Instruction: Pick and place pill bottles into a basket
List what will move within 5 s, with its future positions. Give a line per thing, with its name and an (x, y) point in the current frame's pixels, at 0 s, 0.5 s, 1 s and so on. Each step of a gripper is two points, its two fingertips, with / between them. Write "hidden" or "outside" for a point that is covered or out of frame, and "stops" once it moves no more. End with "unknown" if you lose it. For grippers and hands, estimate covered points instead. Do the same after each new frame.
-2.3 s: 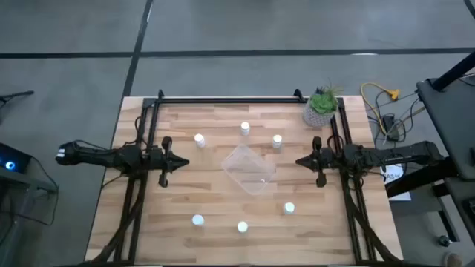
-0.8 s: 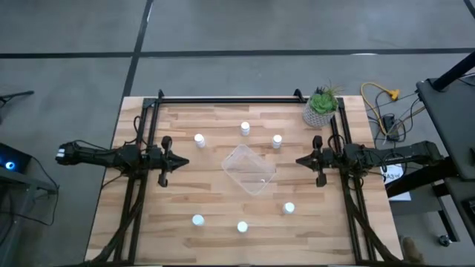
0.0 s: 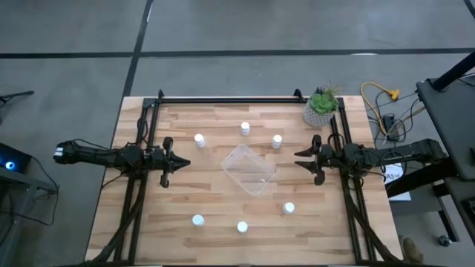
robot's right gripper: (294, 161)/(294, 155) (298, 148)/(300, 138) (293, 146)/(297, 134) (288, 144)/(291, 132) (288, 136)/(294, 122) (288, 133)/(295, 116) (283, 133)/(289, 115) (279, 146)/(281, 130) (278, 148)/(279, 132) (274, 144)/(277, 128) (275, 140)/(278, 125)

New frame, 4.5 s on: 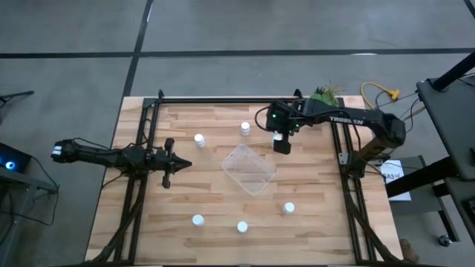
white pill bottle: (277, 142) (277, 142) (277, 142) (277, 142) (277, 142) (277, 142) (277, 142) (276, 142) (274, 137) (266, 136) (261, 154)
robot's right gripper: (274, 144)/(277, 128) (275, 140)/(278, 125) (274, 145)/(276, 130) (276, 146)/(278, 132) (276, 148)/(277, 134) (275, 149)/(277, 135) (275, 149)/(277, 137) (276, 146)/(277, 140) (275, 142)/(276, 136) (266, 142)/(266, 135) (262, 159)/(261, 152)

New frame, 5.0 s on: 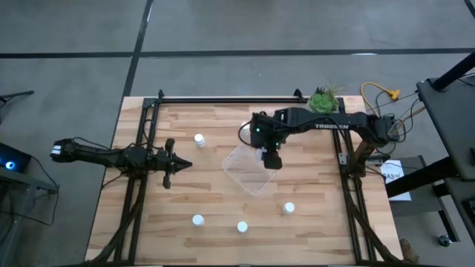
white pill bottle: (261, 154) (260, 168) (260, 170) (258, 163) (256, 156) (253, 148) (251, 141) (245, 134) (241, 141) (241, 149) (241, 152)
robot's right gripper: (262, 159)/(261, 152) (261, 171)/(260, 164) (262, 173)/(261, 166) (260, 173)/(258, 166) (256, 163)/(255, 156) (255, 154)/(255, 147) (253, 146)/(253, 139) (246, 137)/(247, 130) (243, 148)/(243, 141) (243, 158)/(243, 151) (243, 158)/(242, 152)

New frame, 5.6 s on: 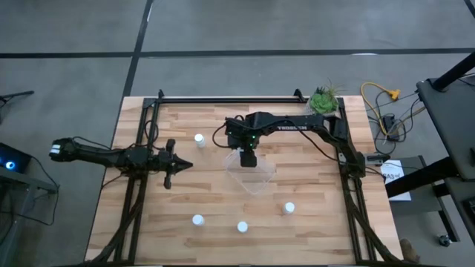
robot's right gripper: (243, 157)/(243, 150) (243, 158)/(243, 151) (243, 156)/(243, 149) (243, 157)/(243, 150) (244, 157)/(244, 150) (244, 158)/(244, 150) (245, 158)/(245, 151) (246, 159)/(246, 151) (247, 160)/(247, 151) (246, 158)/(246, 148) (243, 147)/(243, 136)

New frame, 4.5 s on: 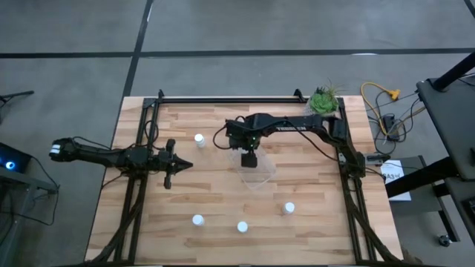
robot's right gripper: (246, 158)/(246, 148) (243, 147)/(243, 136) (253, 136)/(254, 126) (249, 125)/(250, 116) (247, 122)/(247, 112) (249, 125)/(250, 112) (247, 131)/(248, 118) (246, 133)/(247, 121) stops

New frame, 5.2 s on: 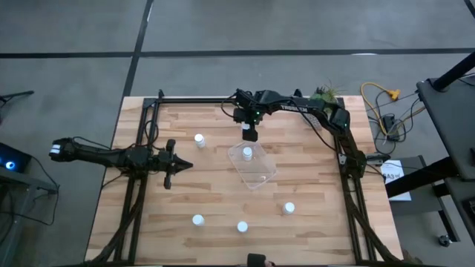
white pill bottle: (245, 129) (245, 129) (248, 121) (250, 128) (250, 149) (256, 152) (260, 152) (259, 154) (259, 156) (258, 158) (258, 160)
robot's right gripper: (244, 135)/(245, 122) (245, 131)/(245, 126) (249, 123)/(250, 117) (252, 135)/(252, 130) (253, 155)/(253, 149) (260, 155)/(260, 149) (262, 157)/(262, 151) (262, 161)/(262, 154) (261, 157)/(261, 151) (259, 160)/(259, 154) (259, 161)/(259, 155)

